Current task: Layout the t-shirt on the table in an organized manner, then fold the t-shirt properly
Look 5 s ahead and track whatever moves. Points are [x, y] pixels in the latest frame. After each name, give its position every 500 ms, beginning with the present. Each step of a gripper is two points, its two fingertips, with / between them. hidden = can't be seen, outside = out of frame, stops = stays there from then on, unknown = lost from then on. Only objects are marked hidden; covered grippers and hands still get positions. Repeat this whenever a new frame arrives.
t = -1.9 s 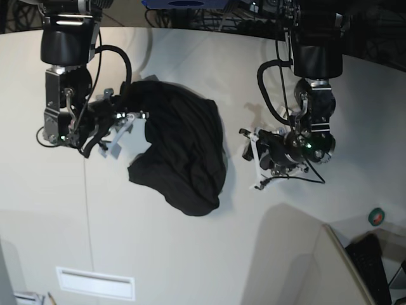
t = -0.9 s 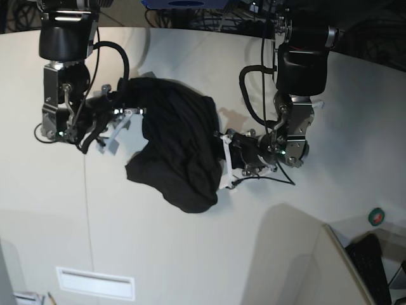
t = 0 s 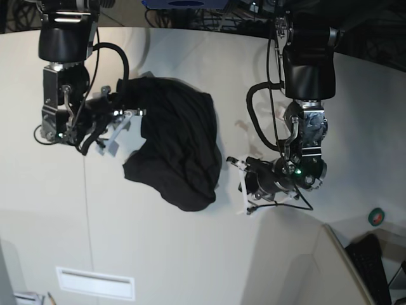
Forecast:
robot's left gripper: [239, 192]/[239, 192] [250, 185]/[237, 178] [248, 176]/[236, 170] [244, 167]/[232, 162] [244, 175]/[232, 168] [238, 167]/[227, 161] [221, 166]/[209, 159] [226, 174]/[214, 167] [228, 165]/[217, 160] [233, 183]/[221, 178] [215, 158]/[204, 155]
robot's right gripper: [133, 106]/[132, 106] [133, 106]/[131, 106] [133, 106]/[131, 105] [129, 104]/[127, 104] [129, 103]/[127, 103] [140, 99]/[138, 99] [138, 99]/[137, 99] stops

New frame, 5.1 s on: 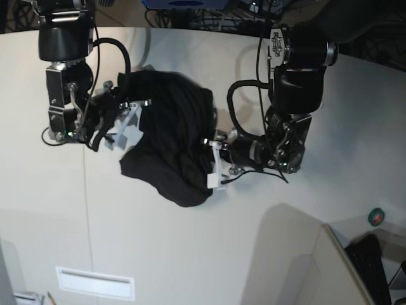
black t-shirt: [171, 137] [159, 137] [161, 149] [159, 168] [156, 195] [153, 223] [149, 251] [149, 253] [156, 262] [164, 276] [171, 290]
robot's left gripper: [205, 155]/[194, 152] [190, 160]/[188, 159] [207, 200]/[205, 199] [205, 227]/[204, 227] [194, 258]/[193, 257] [194, 296]/[193, 296] outside outside outside outside outside
robot's right gripper: [136, 99]/[135, 99] [136, 99]/[135, 99] [125, 101]/[123, 101] [78, 157]/[77, 157] [73, 206]/[72, 206] [71, 269]/[69, 269] outside outside outside outside outside

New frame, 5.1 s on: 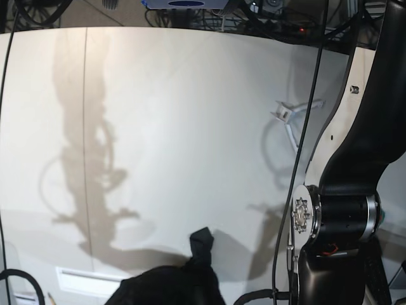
black t-shirt: [173, 292] [189, 294] [197, 293] [168, 268] [157, 227] [164, 216] [170, 206] [170, 203] [169, 202] [169, 200] [168, 197]
robot's left gripper: outside outside outside outside [205, 256]/[203, 256] [209, 232]/[208, 231] [208, 192]/[206, 191] [208, 175]/[206, 174] [210, 180]/[207, 179] [217, 179]/[202, 177] [226, 206]/[210, 204]
robot's right gripper: outside outside outside [32, 296]/[31, 296] [77, 211]/[75, 211] [96, 191]/[94, 192] [95, 166]/[93, 167] [102, 155]/[101, 156] [102, 157]/[100, 158] [110, 155]/[89, 160] [156, 176]/[134, 187]

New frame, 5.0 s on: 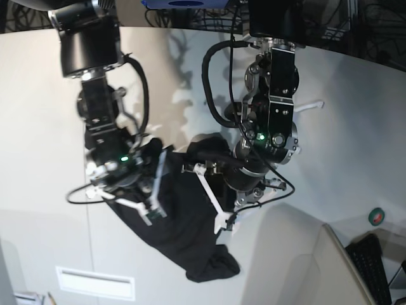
black t-shirt: [168, 197] [168, 197] [168, 197] [168, 197] [168, 197] [168, 197] [168, 197] [168, 197] [169, 199] [166, 201] [156, 198]
robot's left gripper: [226, 207]/[210, 205] [264, 191]/[248, 191] [291, 173]/[275, 174] [291, 181]/[276, 182] [291, 185]/[275, 186] [287, 192]/[271, 193] [256, 179]/[256, 179] [262, 166]/[262, 166] [251, 163]/[251, 163] [250, 168]/[250, 168] [251, 175]/[251, 175]
robot's right gripper: [151, 178]/[129, 188] [170, 183]/[149, 196] [170, 189]/[149, 202] [177, 185]/[157, 199] [165, 194]/[164, 195] [165, 192]/[164, 192] [137, 175]/[136, 176] [128, 164]/[128, 164] [120, 165]/[120, 165] [94, 176]/[93, 177] [61, 179]/[60, 179]

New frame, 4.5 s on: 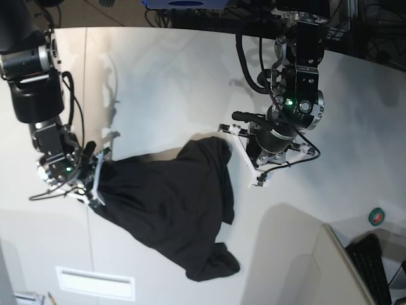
black t-shirt: [166, 201] [155, 198] [145, 194] stops
robot's left gripper: [251, 168]/[251, 168] [251, 176]/[251, 176] [244, 216]/[244, 216] [227, 213]/[227, 213] [243, 194]/[243, 194] [239, 197]/[239, 197] [230, 193]/[230, 193] [210, 182]/[210, 182] [215, 172]/[214, 172] [228, 178]/[228, 178] [205, 181]/[205, 181]
robot's right gripper: [92, 177]/[91, 177] [58, 179]/[58, 179] [69, 182]/[69, 183] [62, 192]/[62, 192] [60, 215]/[59, 215] [59, 230]/[59, 230] [58, 235]/[57, 235] [52, 234]/[52, 234] [52, 235]/[51, 235] [49, 235]/[49, 235] [46, 230]/[45, 231]

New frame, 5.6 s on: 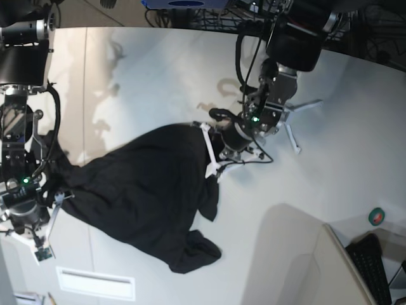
black t-shirt: [145, 190] [157, 178] [162, 170] [162, 170] [162, 170] [162, 170] [160, 170] [149, 166] [138, 161] stops
robot's left gripper: [209, 163]/[209, 163] [240, 148]/[240, 148] [251, 141]/[251, 141] [250, 172]/[250, 172] [244, 188]/[244, 188] [240, 187]/[240, 187] [234, 166]/[234, 166] [233, 168]/[233, 168] [234, 166]/[234, 166] [234, 173]/[234, 173] [246, 177]/[246, 177]
robot's right gripper: [37, 231]/[36, 231] [40, 217]/[39, 217] [46, 205]/[45, 205] [77, 188]/[76, 188] [121, 171]/[121, 172] [111, 170]/[110, 171] [97, 161]/[97, 162] [66, 150]/[66, 150] [66, 159]/[65, 160] [97, 168]/[74, 179] [54, 151]/[18, 157]

